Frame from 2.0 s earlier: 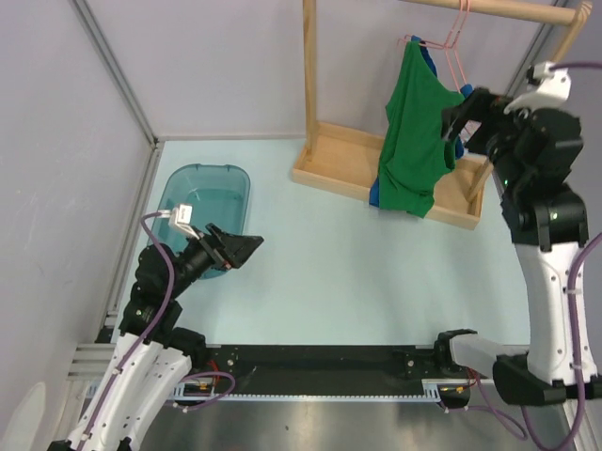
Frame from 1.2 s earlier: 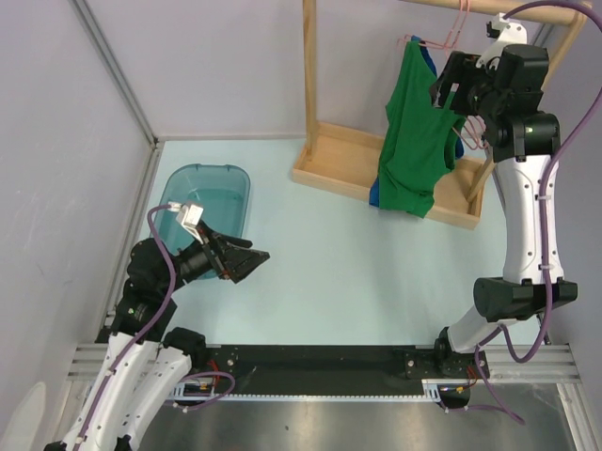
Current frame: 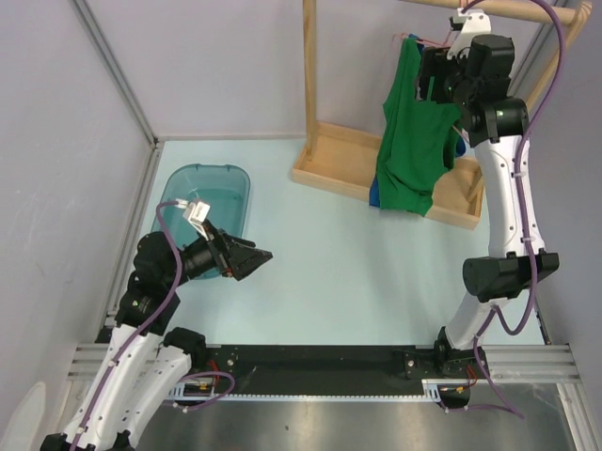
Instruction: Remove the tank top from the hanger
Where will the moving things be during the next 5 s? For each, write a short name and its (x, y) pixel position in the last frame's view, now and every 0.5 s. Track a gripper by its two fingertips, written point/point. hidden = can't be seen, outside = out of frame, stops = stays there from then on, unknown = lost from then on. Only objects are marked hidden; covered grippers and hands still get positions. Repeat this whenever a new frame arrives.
green tank top: (415, 133) (417, 133) (417, 133) (414, 133) (402, 133) (393, 133) (376, 160) (355, 237) (353, 259) (353, 265) (355, 265)
pink wire hanger: (440, 75) (442, 75) (442, 75) (435, 76) (414, 75) (408, 78) (398, 119) (364, 222) (362, 240) (363, 245) (365, 247)
robot's left gripper: (256, 244)/(271, 252) (257, 245)/(272, 253) (257, 245)/(272, 253) (257, 245)/(272, 253) (255, 246)/(270, 255) (253, 245)/(268, 255) (260, 246)/(271, 257) (286, 221)/(300, 230) (291, 210)/(316, 212) (292, 210)/(322, 212) (309, 210)/(321, 211)
robot's right gripper: (416, 81)/(447, 78) (431, 64)/(462, 62) (429, 74)/(458, 73) (426, 76)/(439, 75) (413, 74)/(414, 74) (404, 66)/(404, 66) (395, 125)/(396, 125) (360, 228)/(361, 228) (355, 244)/(355, 244) (360, 247)/(360, 247) (363, 247)/(363, 247)

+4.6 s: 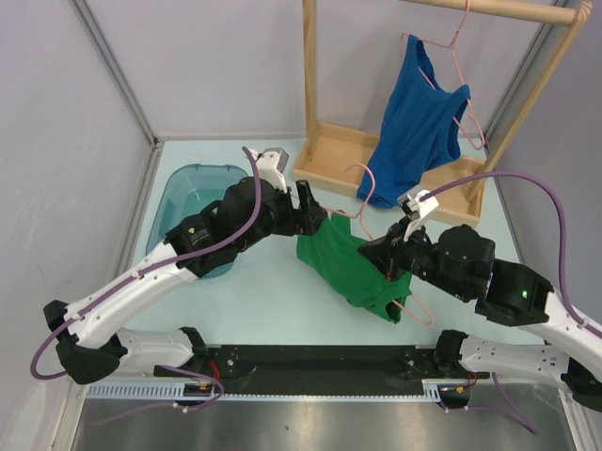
green tank top: (354, 265) (356, 265) (359, 267) (359, 268) (355, 286) (350, 283) (342, 284) stops
pink wire hanger: (363, 245) (368, 250) (386, 259) (395, 226) (326, 184) (339, 192) (362, 233) (357, 255) (336, 243) (307, 219) (290, 218)
robot's left gripper: (296, 210)/(326, 213) (313, 209)/(317, 210) (300, 202)/(300, 202) (296, 213)/(296, 213) (303, 246)/(303, 246) (287, 252)/(307, 260) (327, 232)/(336, 238) (357, 227)/(363, 220) (361, 223)/(361, 223) (320, 197)/(320, 197) (294, 194)/(294, 194)
robot's right gripper: (360, 246)/(360, 246) (367, 249)/(367, 248) (387, 267)/(387, 267) (387, 245)/(387, 245) (323, 208)/(324, 208) (341, 206)/(342, 206) (370, 251)/(370, 251) (358, 271)/(358, 271) (353, 275)/(354, 274) (355, 296)/(372, 278) (352, 301)/(365, 282)

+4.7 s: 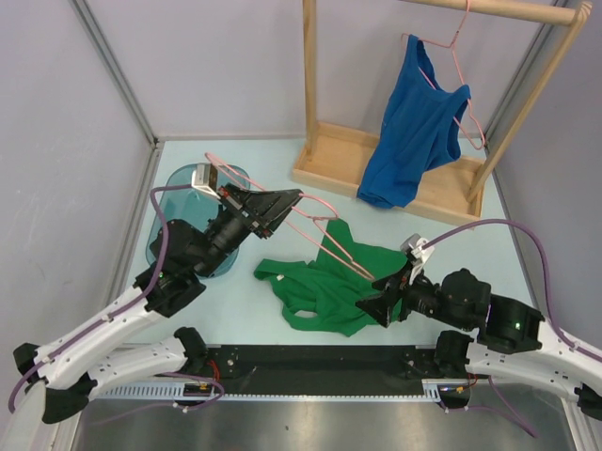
green tank top: (342, 284) (342, 284) (342, 284) (342, 284) (342, 284) (342, 284) (342, 284) (342, 284) (342, 282) (328, 261) (251, 220)
pink wire hanger: (294, 214) (287, 220) (306, 218) (345, 158) (380, 90) (374, 63) (386, 63) stops
robot's left gripper: (301, 191)/(301, 191) (292, 195)/(292, 195) (292, 207)/(288, 195) (258, 223)/(263, 218) (265, 242)/(279, 245) (303, 273)/(317, 279) (320, 297)/(344, 312) (336, 305)/(363, 325) (341, 303)/(363, 321) (339, 278)/(339, 278) (229, 171)/(229, 171)
robot's right gripper: (356, 301)/(371, 284) (347, 298)/(357, 281) (349, 287)/(349, 287) (374, 252)/(374, 252) (388, 155)/(388, 155) (376, 122)/(376, 122) (362, 132)/(379, 136) (372, 177)/(406, 179) (392, 217)/(428, 219) (400, 222)/(437, 225) (400, 222)/(436, 224)

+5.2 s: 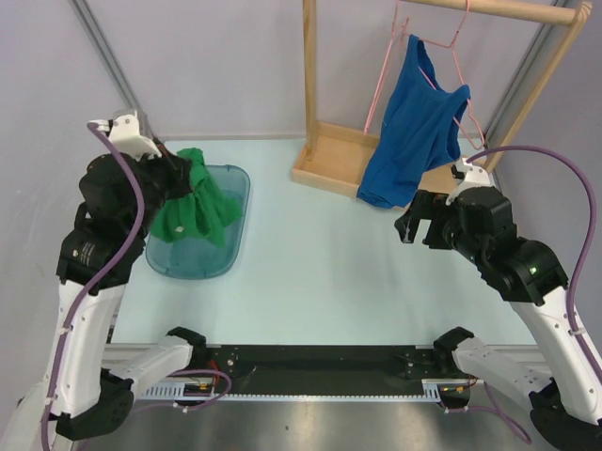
green tank top: (196, 201) (203, 235) (204, 232) stops
blue tank top: (415, 128) (415, 128) (415, 128) (415, 128) (415, 128) (415, 128) (410, 131) (406, 134) (413, 142) (426, 167) (406, 217)
pink wire hanger: (447, 75) (447, 75) (447, 75) (447, 75) (447, 75) (447, 75) (444, 75) (441, 74) (456, 84) (477, 118) (434, 201)
robot's left gripper: (191, 159)/(191, 159) (205, 204)/(205, 204) (198, 202)/(225, 193) (320, 282)/(340, 295) (373, 344)/(393, 367) (373, 339)/(394, 363) (371, 337)/(392, 361) (370, 337)/(391, 361) (365, 336)/(387, 360) (357, 323)/(380, 348) (319, 286)/(343, 305)
robot's right gripper: (398, 222)/(435, 225) (400, 224)/(436, 227) (399, 226)/(436, 228) (434, 192)/(476, 200) (479, 139)/(520, 153) (459, 102)/(492, 111) (430, 93)/(456, 94) (438, 100)/(439, 100) (450, 92)/(452, 93) (463, 143)/(465, 143) (422, 230)/(423, 231)

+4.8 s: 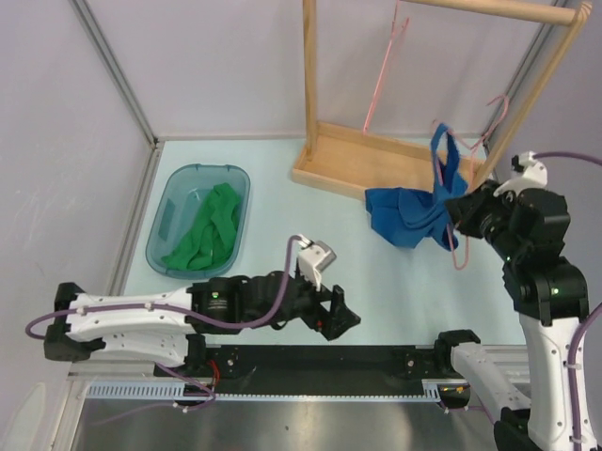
blue tank top: (420, 202) (380, 242) (350, 264) (337, 268) (339, 270) (338, 270) (338, 273) (338, 277) stops
pink wire hanger: (463, 179) (385, 241) (339, 269) (332, 269) (341, 273) (351, 275) (350, 265) (339, 256) (334, 258) (335, 261) (322, 237)
robot's left gripper: (335, 296)/(359, 318) (290, 276)/(316, 291) (258, 258)/(282, 265) (254, 255)/(279, 258) (279, 241)/(293, 242) (280, 224)/(280, 224) (278, 234)/(278, 234) (277, 250)/(292, 258) (311, 226)/(329, 245) (328, 226)/(337, 235) (337, 215)/(337, 215)
robot's right gripper: (448, 200)/(449, 201) (378, 282)/(379, 282) (325, 303)/(326, 302) (335, 295)/(336, 294) (345, 299)/(346, 299) (353, 306)/(354, 305) (362, 300)/(363, 299) (341, 280)/(342, 279) (335, 284)/(336, 283) (334, 290)/(335, 289) (346, 297)/(358, 288)

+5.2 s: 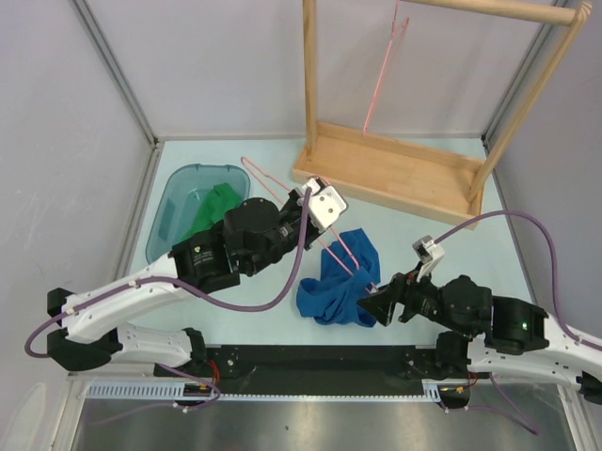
pink wire hanger: (312, 218) (305, 203) (294, 201) (289, 261) (297, 264) (339, 234) (409, 199) (455, 128) (495, 83) (511, 79) (529, 75)
robot's left gripper: (333, 204)/(333, 204) (338, 210)/(338, 210) (330, 211)/(330, 211) (310, 237)/(310, 237) (303, 239)/(303, 239) (284, 224)/(314, 249) (304, 250)/(331, 276) (315, 279)/(340, 302) (310, 288)/(333, 311) (307, 289)/(331, 311) (313, 293)/(338, 315)
robot's right gripper: (357, 300)/(377, 289) (361, 303)/(384, 291) (360, 304)/(382, 290) (355, 317)/(373, 299) (349, 312)/(352, 309) (369, 301)/(369, 301) (405, 271)/(405, 271) (438, 177)/(438, 177) (465, 128)/(465, 128) (483, 149)/(483, 149) (470, 162)/(505, 181)

